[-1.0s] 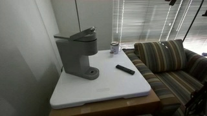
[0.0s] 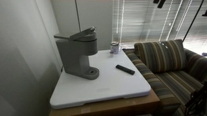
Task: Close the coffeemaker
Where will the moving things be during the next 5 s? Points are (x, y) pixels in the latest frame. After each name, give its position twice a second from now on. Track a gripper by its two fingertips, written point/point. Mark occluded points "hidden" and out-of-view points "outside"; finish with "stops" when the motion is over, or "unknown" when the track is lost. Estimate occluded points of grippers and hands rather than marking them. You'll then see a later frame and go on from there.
gripper: (159, 9)/(156, 4) (137, 11)/(134, 7) (133, 11)/(130, 7) (113, 13)/(109, 11) (107, 14)/(102, 13) (107, 9)/(105, 7) (99, 16)/(98, 16) (94, 21)/(94, 21) (93, 21)/(92, 21) (94, 29)/(94, 29) (95, 31)/(95, 31)

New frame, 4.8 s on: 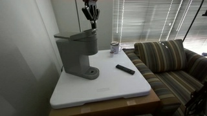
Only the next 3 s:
gripper: (94, 29)/(94, 29) (96, 35)/(96, 35) (96, 35)/(96, 35) (97, 29)/(97, 29) (102, 26)/(102, 26) (105, 17)/(104, 16) (103, 13)/(103, 9)

